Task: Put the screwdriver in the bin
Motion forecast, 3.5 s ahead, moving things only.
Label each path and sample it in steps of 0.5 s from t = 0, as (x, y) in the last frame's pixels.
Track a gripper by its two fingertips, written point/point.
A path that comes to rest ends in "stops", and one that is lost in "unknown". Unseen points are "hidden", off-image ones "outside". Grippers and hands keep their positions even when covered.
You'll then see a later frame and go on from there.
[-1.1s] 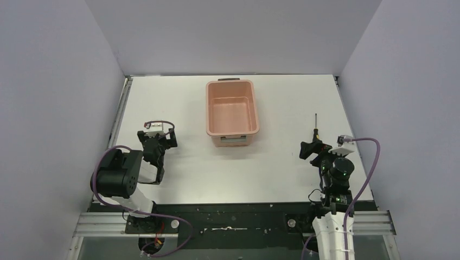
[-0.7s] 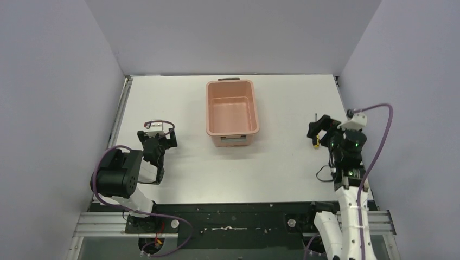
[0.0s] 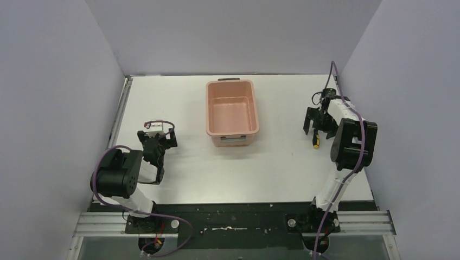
black and yellow screwdriver: (316, 132) (301, 117) (254, 83) hidden hidden (234, 122) stops
right gripper: (305, 132)/(328, 137) (298, 126)/(302, 126) (253, 98)/(257, 98) (232, 114)/(242, 113) (227, 127)/(243, 125) (224, 114)/(250, 113) (272, 112)/(308, 113) (293, 144)/(327, 144)

